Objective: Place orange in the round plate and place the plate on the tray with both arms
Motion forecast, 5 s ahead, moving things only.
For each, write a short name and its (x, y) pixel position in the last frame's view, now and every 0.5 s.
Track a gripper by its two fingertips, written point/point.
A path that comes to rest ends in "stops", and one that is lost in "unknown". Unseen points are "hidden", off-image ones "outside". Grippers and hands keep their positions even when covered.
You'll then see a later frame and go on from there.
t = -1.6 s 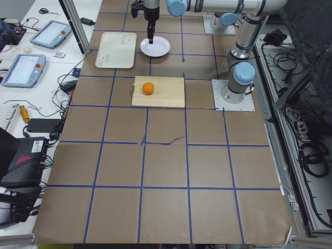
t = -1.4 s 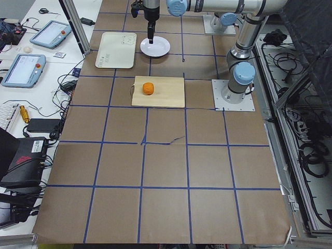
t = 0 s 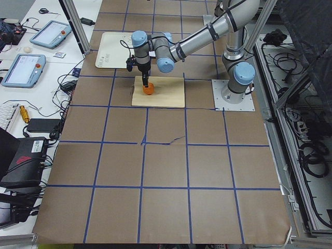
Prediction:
orange: (148, 89) (147, 82) (146, 76) (149, 61) (154, 44) stops
right gripper: (146, 87)/(146, 82) (145, 83)/(145, 78) (143, 80)/(144, 74) (148, 65)/(148, 59) (154, 47)/(154, 42) (154, 45)/(154, 40) (153, 44)/(154, 39) (154, 42)/(155, 37) (156, 39)/(156, 34) (158, 36)/(158, 32) (158, 35)/(158, 31)

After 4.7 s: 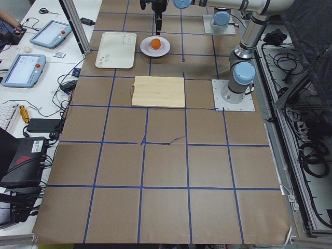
orange: (156, 44) (156, 44) (156, 44) (156, 44) (156, 46) (157, 48) (157, 49) (152, 48) (145, 45) (134, 38) (124, 33)
round white plate: (155, 46) (155, 46) (155, 46) (155, 46) (155, 47) (155, 47) (155, 47) (154, 45) (149, 42) (137, 35) (126, 29)
left gripper: outside outside outside (161, 37)/(161, 34) (161, 38)/(161, 35) (161, 38)/(161, 37) (161, 38)/(161, 37) (159, 35)/(159, 34) (155, 31)/(155, 30) (144, 25)/(145, 24) (135, 20)/(135, 20)

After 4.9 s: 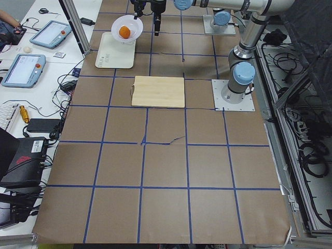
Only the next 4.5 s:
orange: (125, 32) (119, 38) (115, 43) (115, 45) (115, 47) stops
round white plate: (127, 29) (121, 35) (118, 39) (119, 42) (119, 45) stops
left gripper: (135, 19)/(136, 19) (130, 25)/(130, 25) (126, 29)/(127, 29) (126, 31)/(128, 32) (126, 32)/(128, 34) outside outside outside outside outside

